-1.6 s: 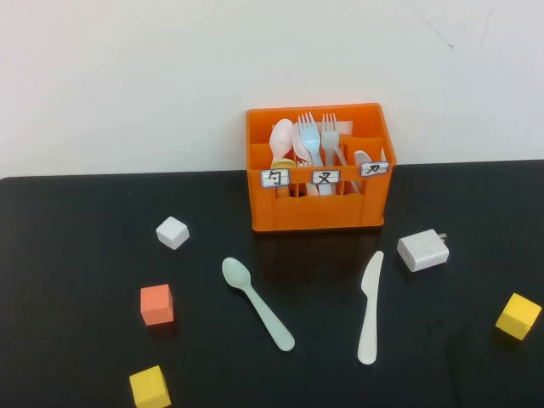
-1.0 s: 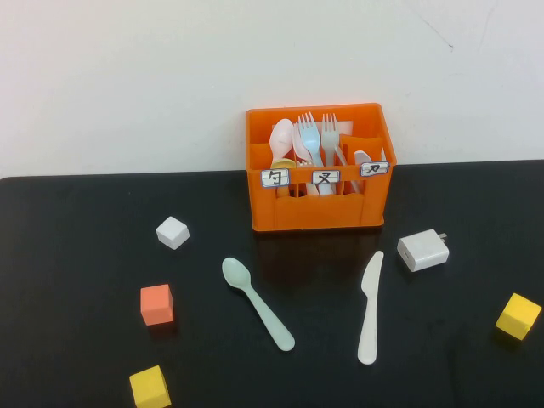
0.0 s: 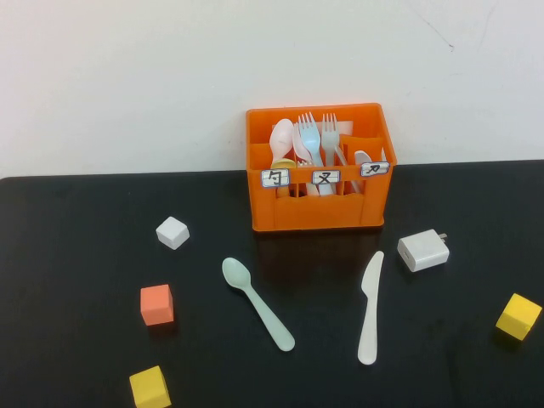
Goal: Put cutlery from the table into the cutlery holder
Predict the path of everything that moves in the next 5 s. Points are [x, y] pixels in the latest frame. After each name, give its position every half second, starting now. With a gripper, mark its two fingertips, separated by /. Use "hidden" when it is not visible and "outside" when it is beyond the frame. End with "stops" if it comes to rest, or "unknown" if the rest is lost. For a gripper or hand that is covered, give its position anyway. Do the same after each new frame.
pale green plastic spoon: [258, 303] [258, 303] [258, 303] [258, 303] [258, 303] [258, 303] [258, 303] [258, 303] [255, 305] [244, 315] [235, 295]
robot's left gripper: outside outside outside outside [66, 340]/[66, 340] [227, 298]/[227, 298] [260, 295]/[260, 295] [240, 300]/[272, 290] [243, 315]/[275, 304] [249, 315]/[258, 313] [227, 328]/[237, 328]

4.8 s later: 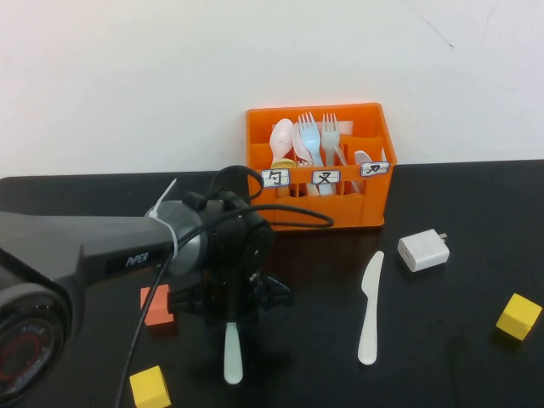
pale green plastic spoon: [232, 326] [241, 248] [249, 170] [258, 92] [264, 99] [271, 106] [274, 146] [275, 165] stops
robot's left gripper: [235, 328]/[244, 327] [216, 258]/[226, 256] [244, 106]/[255, 104] [267, 91]/[276, 90] [279, 107]/[287, 106] [280, 106]/[288, 106] [273, 117]/[297, 120] [248, 10]/[266, 12] outside [272, 172]/[272, 172] [112, 195]/[112, 195]

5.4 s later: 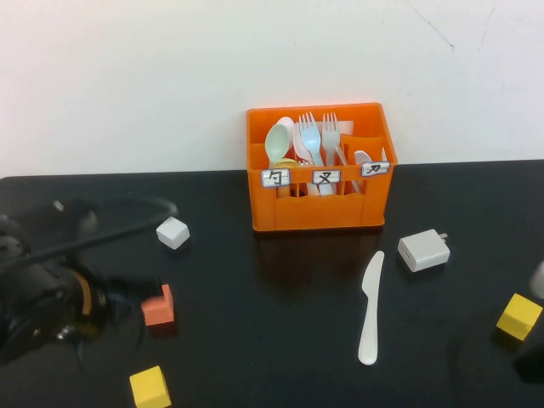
white plastic knife: [371, 308] [371, 308] [371, 308] [371, 308] [373, 307] [376, 306] [380, 307] [386, 308] [384, 308] [379, 297] [369, 242]
robot's left gripper: [113, 306]/[113, 306] [178, 367]/[178, 367] [126, 338]/[126, 338] outside outside outside outside outside outside [95, 405]/[95, 405] [95, 401]/[95, 401]
robot's right gripper: [523, 378]/[523, 378] [415, 342]/[415, 342] [404, 312]/[404, 311] [356, 325]/[392, 309] [357, 337]/[388, 316] [360, 326]/[390, 306] [362, 335]/[391, 315] [379, 332]/[402, 318] [383, 327]/[392, 322] [382, 314]/[391, 307] [372, 261]/[381, 254]

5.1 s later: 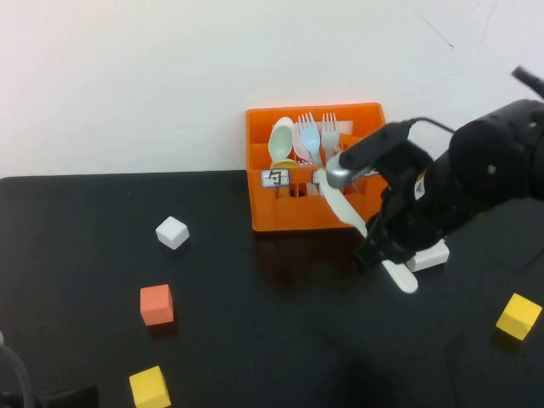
white plastic knife: [366, 230] [365, 138] [363, 66] [361, 76] [357, 98] [353, 155] stops
robot's left gripper: [95, 401]/[95, 401] [95, 401]/[95, 401] [95, 401]/[95, 401] [93, 397]/[93, 397] [93, 395]/[93, 395] [93, 388]/[93, 388] [62, 331]/[62, 331] [38, 354]/[38, 354] stops
robot's right gripper: [370, 250]/[380, 243] [337, 177]/[347, 171] [368, 78]/[380, 74] [359, 111]/[370, 107] [357, 120]/[368, 115] [364, 81]/[390, 74] [433, 51]/[433, 51] [516, 272]/[516, 272] outside outside outside

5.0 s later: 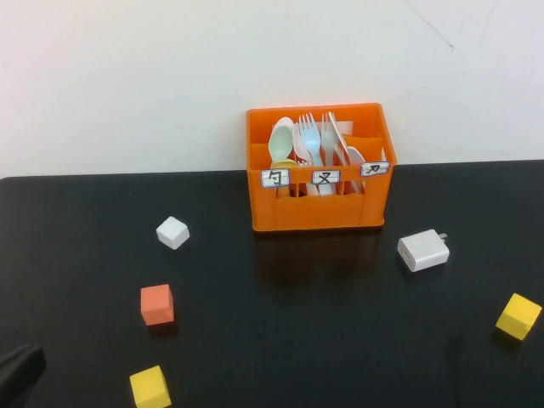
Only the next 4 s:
robot's left gripper: [40, 358]/[40, 358] outside outside outside stops

